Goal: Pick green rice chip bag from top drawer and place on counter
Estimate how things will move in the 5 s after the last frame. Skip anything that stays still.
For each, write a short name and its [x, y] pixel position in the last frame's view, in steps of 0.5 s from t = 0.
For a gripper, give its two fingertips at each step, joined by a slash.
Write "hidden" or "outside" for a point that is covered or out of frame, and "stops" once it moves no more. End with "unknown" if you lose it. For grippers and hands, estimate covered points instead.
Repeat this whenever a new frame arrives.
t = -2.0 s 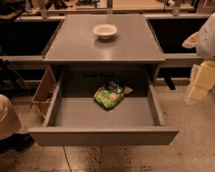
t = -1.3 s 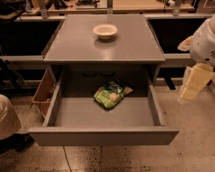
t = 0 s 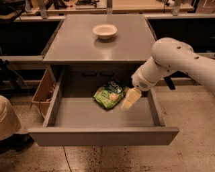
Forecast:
green rice chip bag: [112, 93] [112, 93] [112, 93] [112, 93] [112, 93] [110, 93] [108, 94] [109, 96] [110, 95] [114, 90] [126, 80]
robot gripper with yellow fingers: [124, 108]/[132, 77] [121, 106]/[130, 77] [117, 103]/[127, 79] [113, 99]/[123, 82] [112, 96]/[119, 84] [111, 93]/[116, 87] [111, 92]/[113, 90] [115, 93]/[117, 91] [117, 90]/[118, 88] [121, 83]/[122, 81] [132, 71]/[133, 69]

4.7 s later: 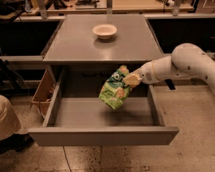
green rice chip bag: [117, 87] [130, 77] [137, 69] [141, 63] [137, 55] [132, 46] [129, 36] [130, 33] [130, 35] [130, 38] [130, 40]
robot gripper with yellow fingers: [124, 80]/[125, 78] [136, 66]/[137, 64] [143, 56]/[144, 54] [146, 49]/[147, 46] [143, 40]/[143, 37] [138, 31]/[138, 28] [136, 22]/[137, 20] [138, 20]/[139, 18] [138, 23]/[139, 20] [132, 27]/[142, 19] [135, 28]/[149, 17]

